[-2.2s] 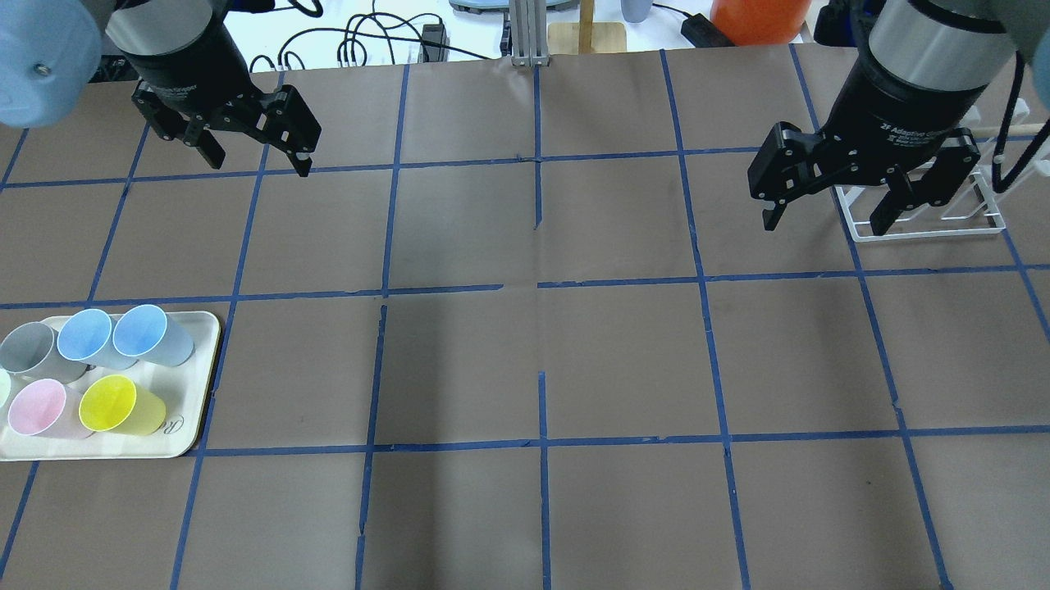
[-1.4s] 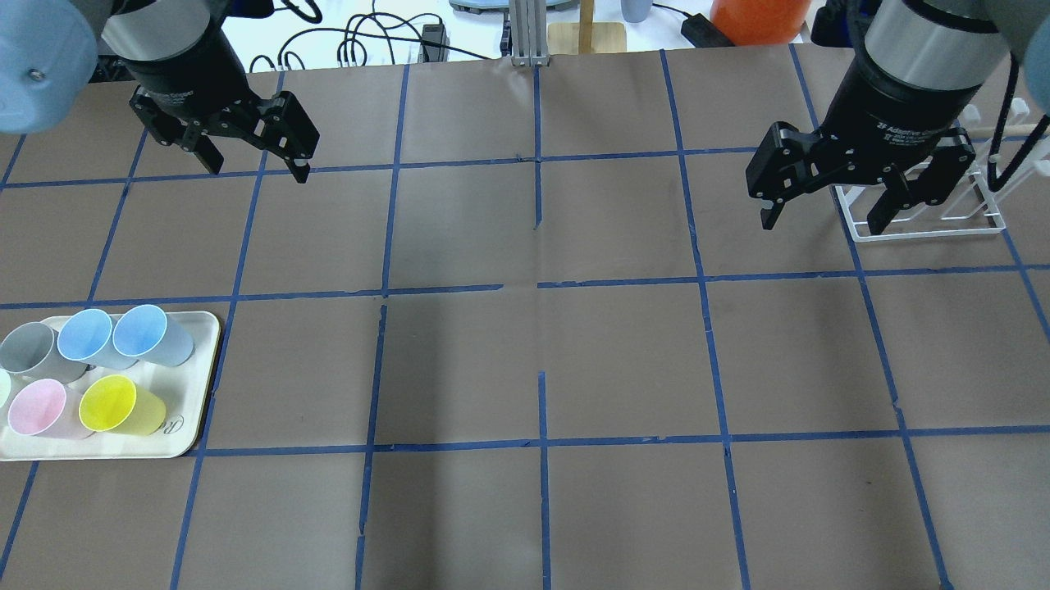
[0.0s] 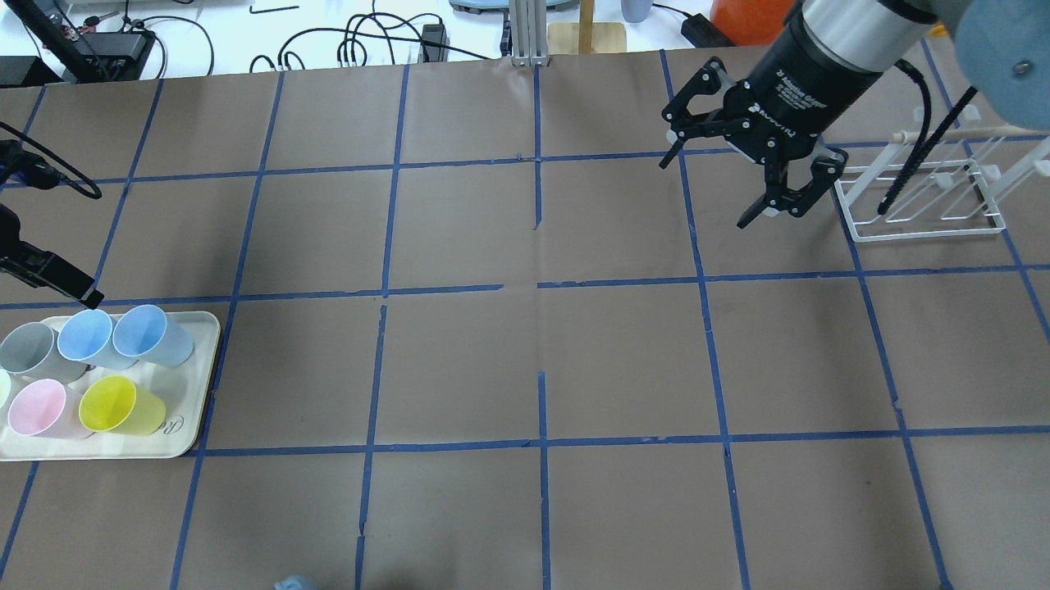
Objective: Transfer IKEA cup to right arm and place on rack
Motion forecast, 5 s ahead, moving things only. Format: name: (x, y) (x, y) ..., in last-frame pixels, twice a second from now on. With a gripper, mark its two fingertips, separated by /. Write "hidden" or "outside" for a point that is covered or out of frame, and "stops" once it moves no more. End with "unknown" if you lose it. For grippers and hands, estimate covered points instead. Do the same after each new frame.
light blue cup: (154, 336) (154, 336) (154, 336) (154, 336) (154, 336) (154, 336) (157, 333) (153, 323) (180, 279) (272, 165) (340, 65)
robot's left gripper: (36, 274)/(92, 294) (73, 288)/(122, 308) (99, 302)/(145, 322) (104, 302)/(146, 320) (100, 296)/(145, 316) (104, 300)/(149, 321) (122, 309)/(144, 319) (124, 305)/(125, 306) (167, 247)/(168, 247) (269, 146)/(269, 144) (341, 67)/(341, 66)
robot's right gripper: (678, 167)/(750, 219) (608, 107)/(651, 185) (595, 96)/(630, 179) (594, 105)/(627, 186) (565, 83)/(591, 168) (539, 43)/(555, 133) (537, 38)/(551, 127) (537, 37)/(551, 127) (538, 37)/(552, 126) (542, 36)/(554, 123) (535, 48)/(544, 131)

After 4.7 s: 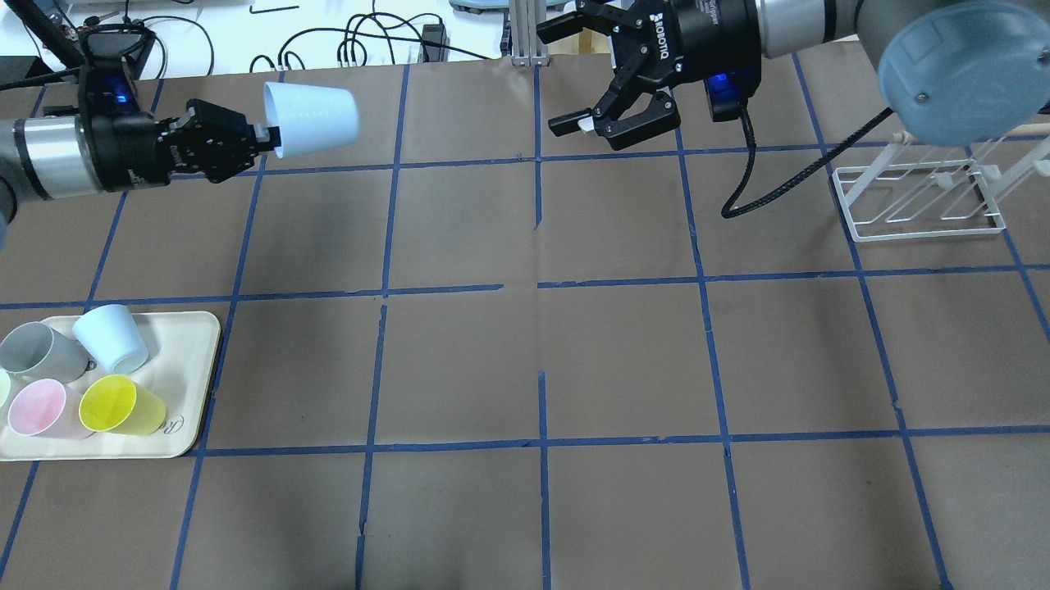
light blue cup: (310, 118) (356, 35) (402, 52) (447, 80) (462, 93) (463, 94) (463, 93) (463, 93) (458, 87) (461, 93) (472, 98)
robot's left gripper: (304, 116)/(304, 115) (351, 46)/(350, 45) (415, 54)/(414, 52) (444, 97)/(444, 95) (450, 118)/(450, 116) (449, 116)/(449, 115) (449, 116)/(449, 114) (449, 117)/(449, 115) (450, 120)/(448, 112) (444, 141)/(432, 90) (431, 154)/(419, 86)
robot's right gripper: (541, 37)/(552, 123) (533, 51)/(542, 132) (527, 29)/(533, 111) (524, 21)/(528, 103) (519, 20)/(523, 102) (493, 38)/(499, 120) (493, 35)/(498, 116) (486, 38)/(490, 118) (476, 52)/(479, 113) (478, 58)/(481, 116) (484, 62)/(486, 117)

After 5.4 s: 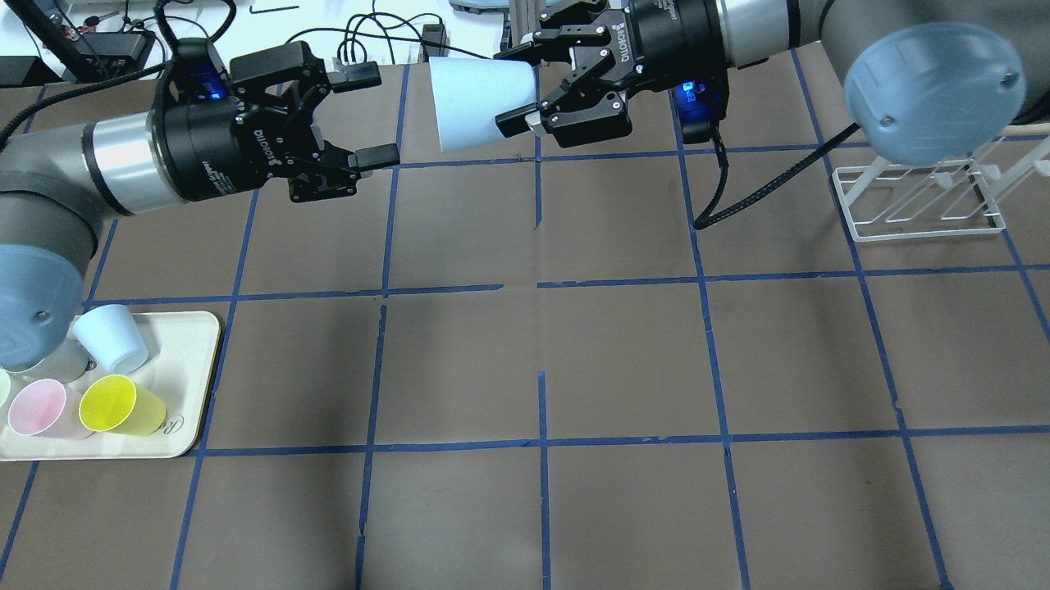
light blue cup: (481, 102) (528, 128) (581, 153) (702, 161) (822, 169) (914, 166) (967, 162) (958, 172) (957, 170) (957, 167) (946, 181)
robot's left gripper: (401, 143)/(384, 69) (313, 158)/(312, 88) (197, 193)/(244, 144) (153, 201)/(240, 193) (203, 165)/(288, 169) (214, 168)/(298, 174) stops
robot's right gripper: (497, 68)/(500, 122) (534, 85)/(537, 137) (613, 115)/(625, 167) (700, 125)/(727, 173) (797, 144)/(839, 182) (919, 132)/(972, 162) (950, 133)/(1004, 157) (940, 142)/(991, 166) (936, 141)/(986, 165) (937, 139)/(986, 163) (944, 132)/(1004, 163)

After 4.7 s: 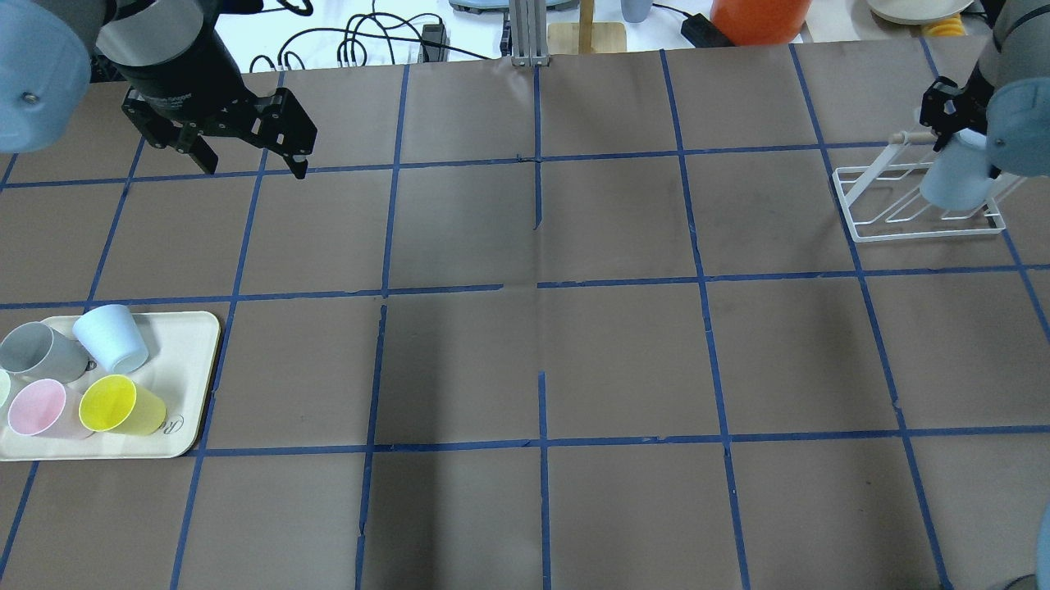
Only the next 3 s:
light blue cup: (960, 170) (939, 186) (925, 197) stops
robot's right gripper: (941, 141)/(990, 165) (942, 123)/(1009, 158) (948, 118)/(1020, 154) (923, 141)/(1007, 177) (796, 173)/(878, 202) (742, 214)/(829, 225) (748, 214)/(838, 224)

